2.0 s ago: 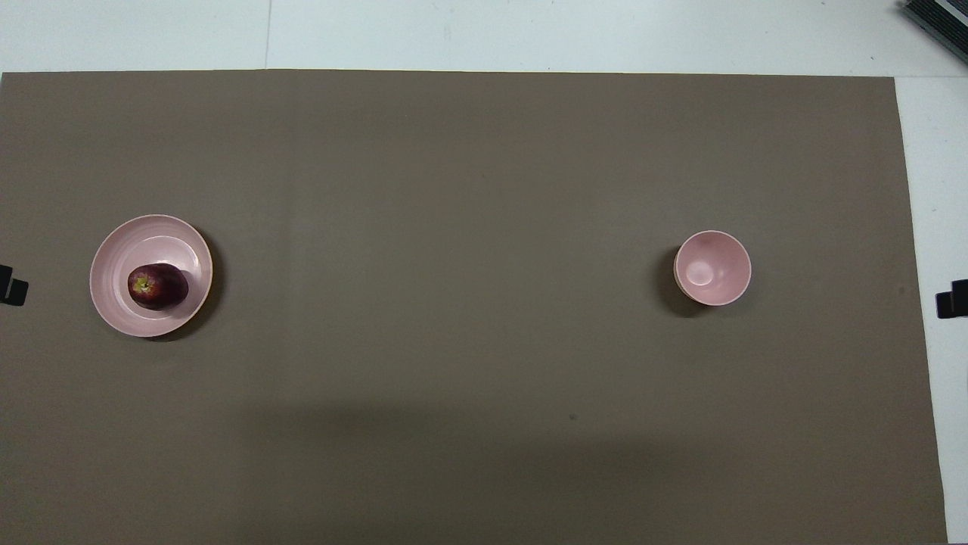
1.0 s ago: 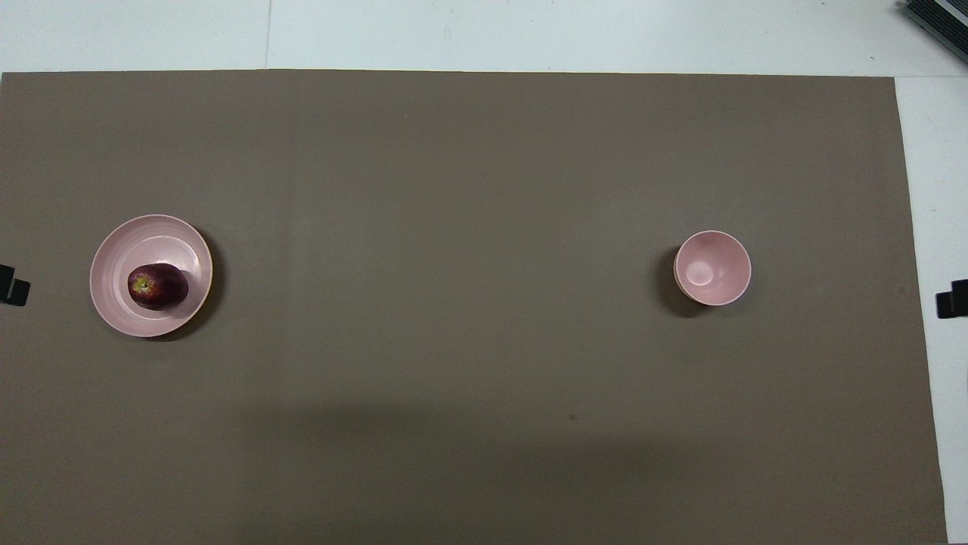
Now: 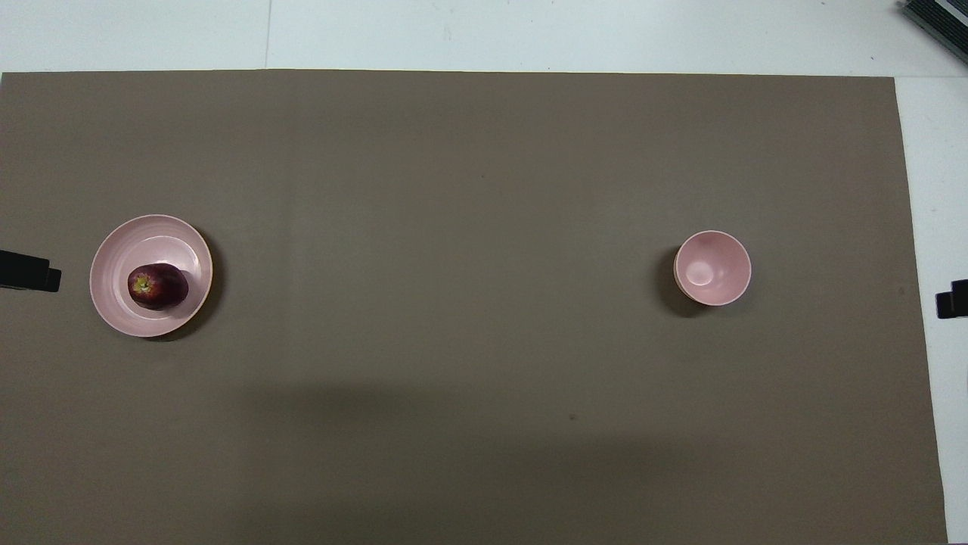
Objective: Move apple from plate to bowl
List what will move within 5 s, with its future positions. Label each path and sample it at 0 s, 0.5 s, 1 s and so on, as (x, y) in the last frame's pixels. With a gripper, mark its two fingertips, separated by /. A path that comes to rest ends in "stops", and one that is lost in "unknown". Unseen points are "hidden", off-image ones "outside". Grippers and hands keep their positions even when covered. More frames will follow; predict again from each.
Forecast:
dark red apple: (157, 286) (157, 286) (157, 286) (157, 286) (157, 286) (155, 280) (179, 273) (318, 295) (445, 309) (518, 308) (554, 290)
robot's left gripper: (47, 280)/outside (108, 274)/(31, 269) (125, 285)/(56, 281) (159, 281)/(98, 279) (172, 287)/(116, 285) (165, 283)/(125, 282) (190, 274)/(146, 271) (336, 294)/(295, 296) (465, 310)/(424, 317) (537, 311)/(495, 325) (573, 282)/(533, 303)
robot's right gripper: outside/(947, 307) outside/(942, 307) outside/(917, 309) outside/(889, 314) outside/(882, 306) outside/(881, 305) (942, 313)/(852, 314) (877, 316)/(796, 311) (753, 325)/(687, 290) (708, 314)/(667, 253) (662, 308)/(632, 241)

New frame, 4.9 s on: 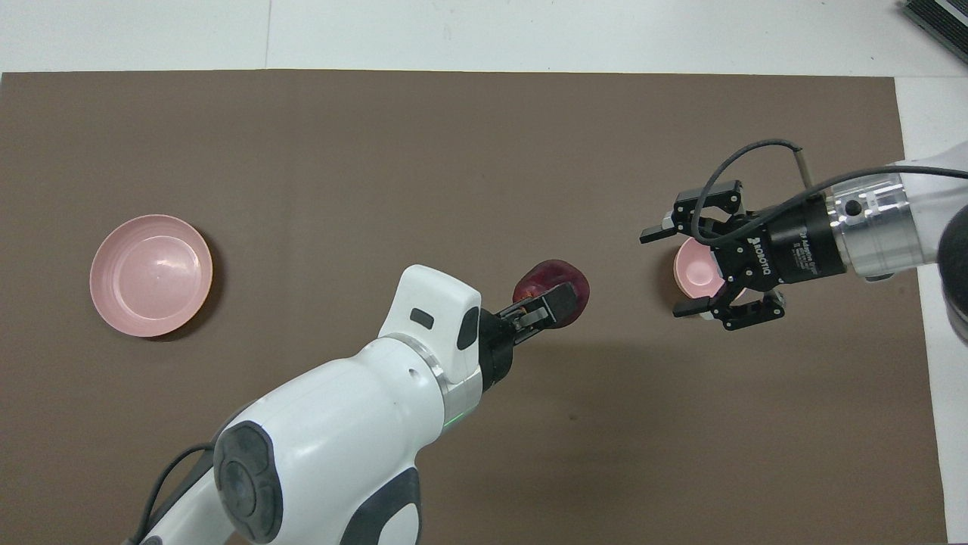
dark red apple: (552, 294) (566, 271) (576, 277) (577, 280) (579, 283) (579, 285) (580, 284) (596, 279) (641, 280) (682, 254) (709, 237)
robot's left gripper: (569, 289)/(529, 309) (581, 265)/(543, 290) (593, 273)/(554, 297) (594, 274)/(555, 298) (596, 275)/(557, 299) (596, 275)/(557, 299) (595, 277)/(552, 304) (595, 277)/(548, 307) (572, 292)/(513, 325) (455, 307)/(395, 323) (336, 300)/(269, 296)
robot's right gripper: (670, 307)/(640, 241) (629, 315)/(598, 249) (599, 303)/(570, 237) (588, 310)/(557, 245) (580, 308)/(553, 257) (580, 308)/(553, 257) (580, 308)/(553, 258) (596, 300)/(570, 250) (644, 294)/(612, 256) (701, 254)/(658, 240) (725, 234)/(681, 234)

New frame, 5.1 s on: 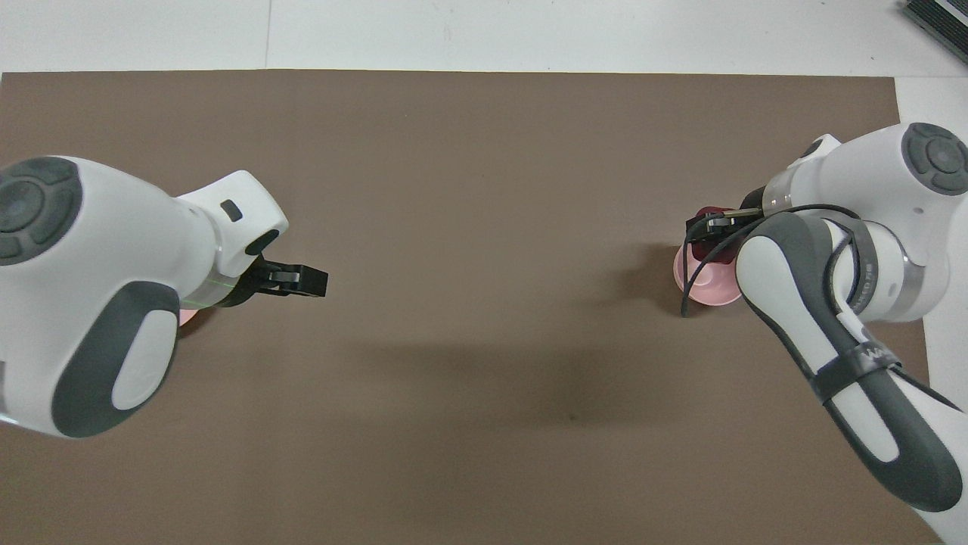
dark red apple: (715, 235) (715, 249) (714, 257) (711, 261) (708, 263) stops
robot's left gripper: (311, 285)/(242, 279) (149, 260)/(64, 251) (58, 278)/outside (60, 282)/outside (63, 268)/outside (62, 274)/outside (62, 288)/outside stops
robot's right gripper: (735, 234)/(692, 236) (738, 249)/(695, 252) (734, 255)/(692, 259) (731, 258)/(690, 262) (728, 259)/(687, 262) (726, 261)/(685, 264) (725, 262)/(684, 266) (726, 262)/(684, 265) (732, 259)/(682, 263) (755, 235)/(701, 239) (820, 221)/(755, 227)

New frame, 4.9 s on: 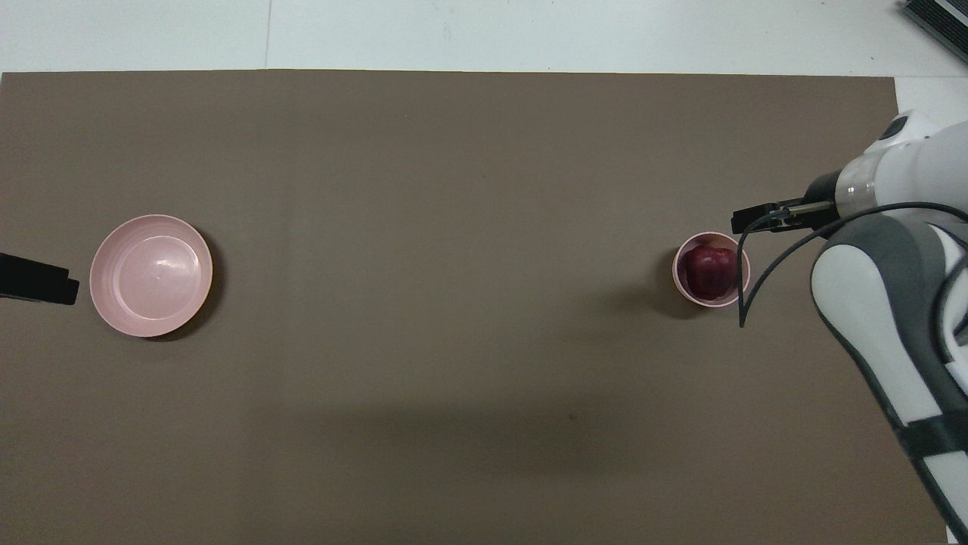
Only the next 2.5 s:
robot's right gripper: (799, 220)/(737, 226) (875, 239)/(799, 240) (935, 261)/(848, 262) (948, 276)/(861, 274) (959, 276)/(870, 275) outside/(880, 289)

